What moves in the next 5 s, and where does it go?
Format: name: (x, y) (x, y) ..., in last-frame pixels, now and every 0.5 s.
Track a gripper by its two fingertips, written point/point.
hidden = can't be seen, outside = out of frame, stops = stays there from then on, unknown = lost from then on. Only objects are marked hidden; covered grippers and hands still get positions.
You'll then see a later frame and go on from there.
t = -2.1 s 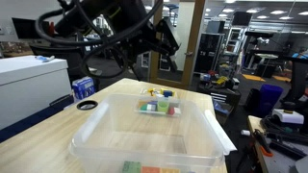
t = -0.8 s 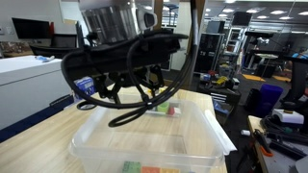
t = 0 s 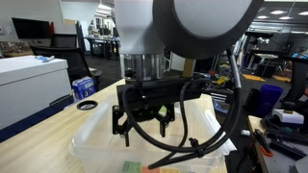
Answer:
green toy brick: (131, 168) (131, 168) (131, 168) (131, 168) (133, 167) (139, 153) (141, 146) stops
gripper: (161, 135)/(129, 143) (162, 142)/(133, 154) (154, 152)/(124, 166) (154, 157)/(125, 171) (152, 163)/outside (152, 154)/(146, 158) (156, 145)/(153, 147) (158, 136)/(142, 147) (157, 130)/(133, 144) (151, 134)/(127, 146) (150, 144)/(129, 153)

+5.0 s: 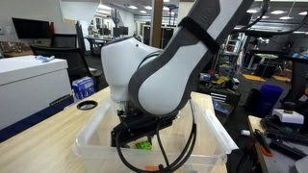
green toy brick: (143, 146) (144, 147) (154, 158) (154, 161) (154, 161) (154, 161) (155, 160) (160, 154) (164, 148) (169, 142) (168, 141)
orange toy brick: (154, 171) (154, 171) (154, 171) (154, 171) (154, 171) (154, 171) (154, 170) (159, 165) (163, 161) (166, 157) (165, 155)
large clear plastic bin: (154, 139) (154, 139) (154, 139) (154, 139) (154, 139) (154, 139) (154, 137) (159, 134) (163, 132) (167, 129) (166, 128)
yellow, green and blue brick stack: (180, 171) (180, 171) (180, 171) (180, 171) (180, 171) (180, 171) (180, 171) (184, 167) (187, 163) (190, 159) (189, 158)
gripper: (150, 144)/(129, 153) (149, 149)/(141, 152) (159, 133)/(159, 133) (166, 135)/(152, 140) (170, 150)/(142, 159) (156, 152)/(129, 166) (154, 151)/(130, 171) (165, 140)/(147, 161) (167, 140)/(159, 150) (166, 138)/(166, 138) (166, 132)/(161, 135)

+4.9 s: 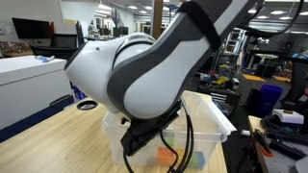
orange toy brick: (166, 156) (165, 154) (157, 149) (153, 144) stops
gripper: (166, 134)/(165, 134) (175, 135)/(160, 140) (185, 143)/(161, 143) (179, 122)/(152, 118) (192, 126)/(166, 122) (186, 116)/(160, 116) (170, 113)/(146, 117) (156, 118)/(136, 126) (150, 131)/(133, 143) (160, 126)/(142, 137) (169, 123)/(150, 138)

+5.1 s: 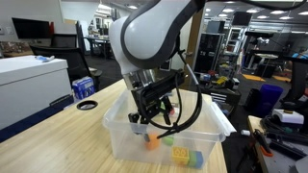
orange toy brick: (153, 141) (152, 142) (155, 141) (154, 130) (155, 85) (172, 49) (177, 54) (170, 66) (166, 76) (164, 82) (164, 89)
gripper: (168, 124)/(149, 139) (160, 130)/(143, 144) (161, 139)/(151, 148) (158, 132)/(148, 139) (161, 78)/(148, 83) (178, 51)/(166, 54) (183, 55)/(173, 57) (175, 69)/(166, 70) (170, 81)/(162, 82) (168, 87)/(160, 88) (168, 88)/(161, 89)

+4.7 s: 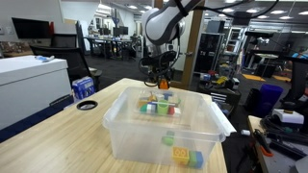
orange toy brick: (164, 85) (165, 91) (166, 97) (166, 97) (166, 97) hidden hidden hidden hidden hidden hidden
gripper: (168, 88)/(160, 89) (169, 89)/(160, 90) (173, 87)/(157, 90) (164, 68)/(144, 70) (161, 97)/(132, 100) (168, 125)/(145, 132) (175, 141)/(151, 145) (182, 141)/(157, 142) (182, 135)/(157, 133) (186, 138)/(161, 137) (185, 136)/(165, 136)

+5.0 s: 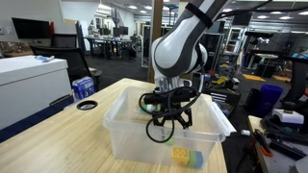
green toy brick: (168, 138) (171, 119) (173, 99) (177, 79) (182, 56) (176, 67) (169, 81) (164, 87) (164, 94) (165, 99) (165, 99)
gripper: (185, 136)/(165, 136) (178, 139)/(168, 138) (178, 118)/(168, 119) (182, 74)/(172, 75) (188, 57)/(181, 57) (182, 68)/(176, 68) (174, 82)/(168, 82) (168, 88)/(163, 88) (166, 91)/(161, 91) (165, 81)/(157, 82) (157, 56)/(135, 60)

